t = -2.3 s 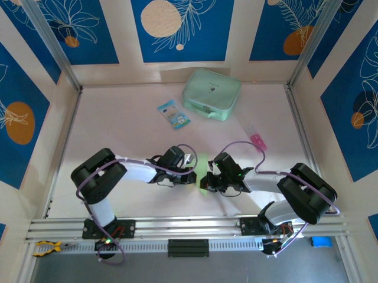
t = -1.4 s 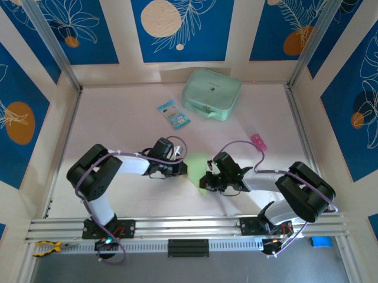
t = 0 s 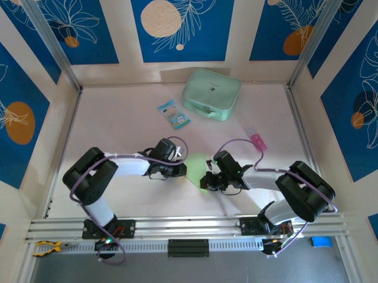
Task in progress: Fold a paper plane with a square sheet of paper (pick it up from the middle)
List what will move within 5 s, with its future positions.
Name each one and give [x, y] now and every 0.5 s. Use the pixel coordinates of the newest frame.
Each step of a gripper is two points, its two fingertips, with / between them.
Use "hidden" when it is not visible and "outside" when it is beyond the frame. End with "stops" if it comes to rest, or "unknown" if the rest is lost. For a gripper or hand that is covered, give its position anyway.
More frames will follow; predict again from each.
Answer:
robot's left gripper: [185, 172]/[186, 172] [191, 174]/[191, 174] [191, 176]/[191, 176] [191, 176]/[191, 176] [191, 176]/[191, 176] [191, 176]/[191, 176] [187, 178]/[188, 178] [182, 175]/[186, 175] [176, 169]/[182, 167] stops
robot's right gripper: [201, 186]/[201, 186] [201, 186]/[202, 186] [198, 182]/[198, 182] [196, 185]/[197, 185] [203, 191]/[203, 191] [211, 195]/[211, 195] [207, 186]/[212, 187] [209, 180]/[217, 182] [204, 173]/[213, 175] [201, 172]/[207, 173] [200, 174]/[203, 174]

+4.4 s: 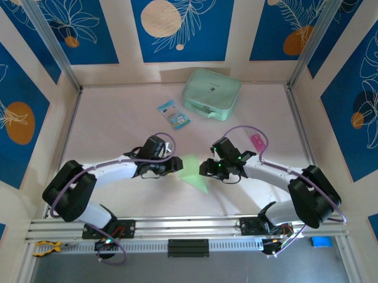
robot's left gripper: [175, 169]/[182, 167] [175, 170]/[182, 167] [173, 169]/[181, 165] [175, 168]/[183, 164] [183, 164]/[187, 161] [181, 160]/[181, 160] [179, 161]/[181, 159] [183, 159]/[184, 158] stops
robot's right gripper: [202, 172]/[209, 174] [200, 174]/[204, 175] [199, 172]/[201, 172] [203, 172]/[204, 173] [203, 171]/[204, 172] [201, 167]/[210, 168] [192, 180]/[200, 173] [191, 181]/[198, 174] [194, 178]/[198, 175] stops

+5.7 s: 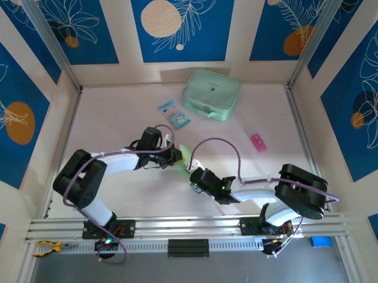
robot's left gripper: [184, 158]/[184, 158] [183, 159]/[184, 158] [184, 158]/[184, 158] [184, 158]/[184, 158] [184, 158]/[184, 158] [181, 160]/[185, 157] [177, 161]/[184, 157] [176, 161]/[183, 157] [178, 159]/[180, 158] [181, 160]/[181, 160] [187, 163]/[187, 162]

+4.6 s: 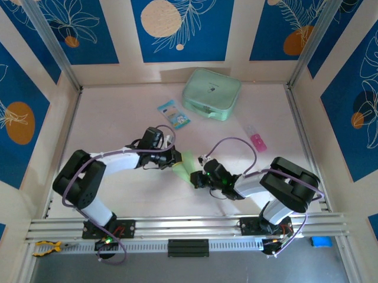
robot's right gripper: [191, 176]/[193, 175] [191, 175]/[192, 175] [191, 174]/[192, 175] [191, 174]/[192, 175] [191, 174]/[192, 175] [191, 175]/[192, 175] [191, 175]/[192, 175] [192, 178]/[194, 178] [193, 179]/[194, 179] [193, 180]/[195, 180] [194, 183]/[195, 183]

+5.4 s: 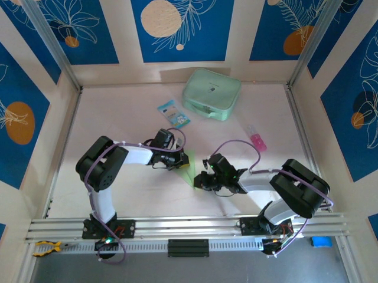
robot's right gripper: [194, 184]/[195, 184] [194, 184]/[196, 184] [195, 186]/[196, 187] [196, 187]/[197, 187] [197, 189]/[197, 189] [198, 185]/[199, 185] [189, 174]/[189, 175] [189, 181]/[189, 181] [190, 183]/[190, 183] [193, 187]/[194, 187] [197, 192]/[198, 192]

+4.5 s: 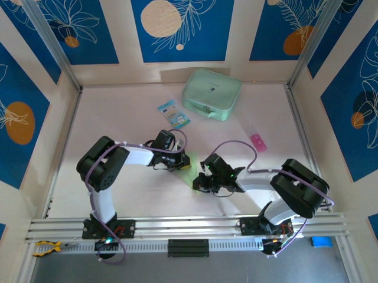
robot's left gripper: [190, 165]/[191, 165] [190, 165]/[191, 165] [190, 165]/[191, 165] [190, 165]/[191, 165] [190, 164]/[191, 164] [191, 167]/[191, 166] [189, 168]/[189, 168] [185, 159]/[185, 159] [174, 148]/[174, 148] [184, 154]/[184, 154] [190, 169]/[191, 169]
robot's right gripper: [193, 187]/[194, 187] [197, 192]/[198, 192] [197, 182]/[197, 182] [189, 173]/[189, 173] [191, 177]/[191, 177] stops

